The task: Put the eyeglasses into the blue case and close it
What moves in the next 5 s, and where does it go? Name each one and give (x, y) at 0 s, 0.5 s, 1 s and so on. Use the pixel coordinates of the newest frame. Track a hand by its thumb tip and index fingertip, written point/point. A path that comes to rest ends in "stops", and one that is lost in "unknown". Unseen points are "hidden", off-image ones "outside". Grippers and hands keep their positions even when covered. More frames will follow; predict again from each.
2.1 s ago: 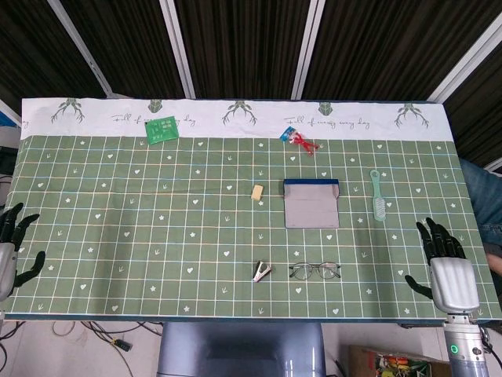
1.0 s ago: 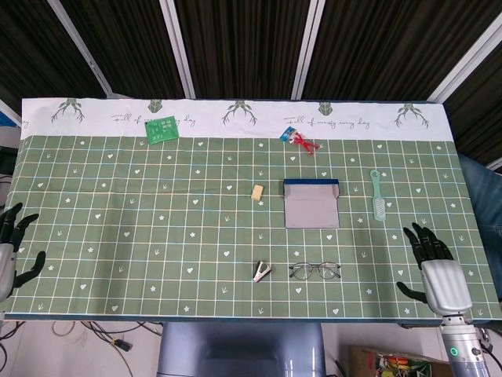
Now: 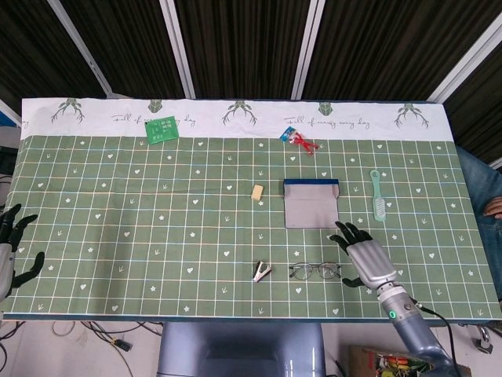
wire-frame eyeglasses: (315, 271) (315, 271) (315, 271) (315, 271) (315, 271) (315, 271) (315, 271) (315, 271) (315, 271) (314, 269) (313, 258)
right hand: (343, 280)/(329, 237) (324, 278)/(314, 248) (319, 272)/(313, 253) (320, 271)/(316, 259) (319, 270)/(317, 262) (318, 269)/(317, 264) (317, 269)/(316, 265) (315, 268)/(315, 265) (314, 267)/(314, 265) (314, 266)/(314, 264) (313, 256)/(313, 253)

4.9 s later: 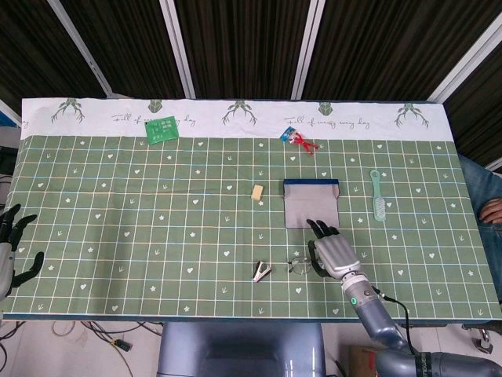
wire-frame eyeglasses: (313, 265) (313, 231) (311, 208) (308, 200) (308, 197) (309, 196) (311, 196) (311, 194) (312, 195) stops
right hand: (313, 262)/(313, 260) (313, 229)/(314, 226) (311, 207)/(311, 204) (307, 198)/(307, 195) (307, 195)/(307, 192) (310, 194)/(310, 192) (311, 194)/(312, 192) (312, 193)/(312, 190) (313, 193)/(313, 191) stops

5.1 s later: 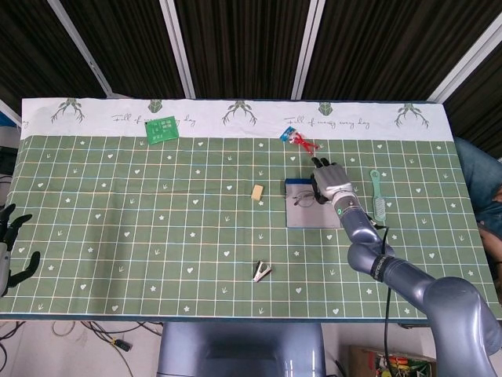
right hand: (316, 194)/(316, 192) (312, 193)/(311, 191) (315, 194)/(312, 185) (316, 205)/(310, 173) (324, 222)/(316, 185) (324, 225)/(315, 189) (322, 227)/(312, 192) (320, 227)/(310, 192) (320, 227)/(310, 192) (320, 224)/(310, 190) (322, 220)/(313, 187)

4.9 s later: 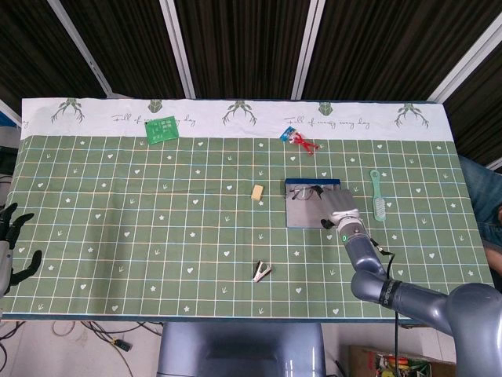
wire-frame eyeglasses: (314, 192) (315, 189) (315, 190) (315, 190) (315, 190) (315, 190) (315, 190) (315, 190) (314, 186) (313, 182) (313, 179)
blue glasses case: (313, 203) (313, 203) (313, 203) (313, 203) (313, 203) (313, 203) (313, 203) (313, 203) (312, 199) (312, 191) (312, 185)
right hand: (322, 221)/(313, 187) (322, 218)/(313, 185) (320, 220)/(311, 186) (321, 231)/(311, 191) (317, 233)/(310, 199) (316, 232)/(310, 203) (316, 231)/(310, 203) (316, 229)/(310, 203) (316, 224)/(311, 204) (316, 213)/(312, 197) (316, 203)/(313, 188)

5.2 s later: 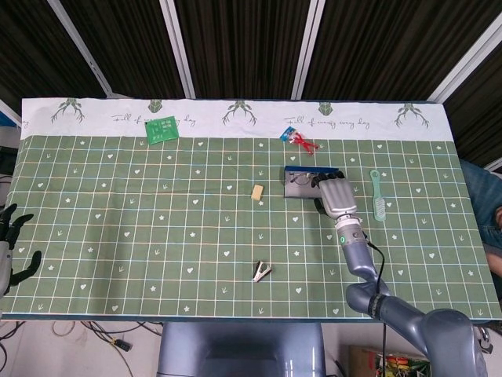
wire-frame eyeglasses: (313, 179) (313, 179) (313, 179) (309, 186) (306, 197) (303, 210) hidden hidden hidden hidden hidden
blue glasses case: (311, 183) (311, 183) (311, 183) (308, 190) (305, 200) (304, 211) (302, 209) stops
right hand: (316, 200)/(313, 185) (314, 198)/(314, 193) (314, 198)/(314, 194) (311, 205)/(310, 200) (311, 212)/(310, 205) (312, 218)/(311, 209) (311, 213)/(308, 201) (311, 210)/(305, 194) (309, 210)/(299, 181) (310, 214)/(298, 175) (312, 220)/(302, 183)

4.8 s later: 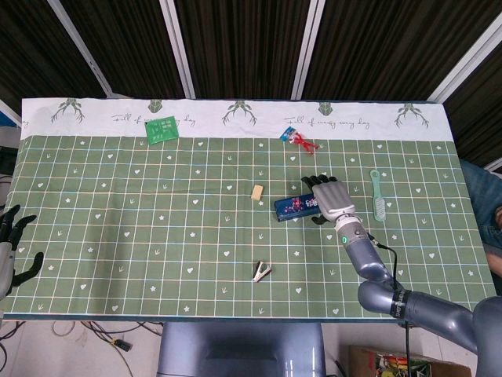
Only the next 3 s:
right hand: (313, 218)/(303, 179) (311, 223)/(300, 189) (307, 218)/(300, 192) (309, 217)/(302, 194) (310, 219)/(299, 185) (332, 226)/(322, 182) (371, 262)/(370, 214)

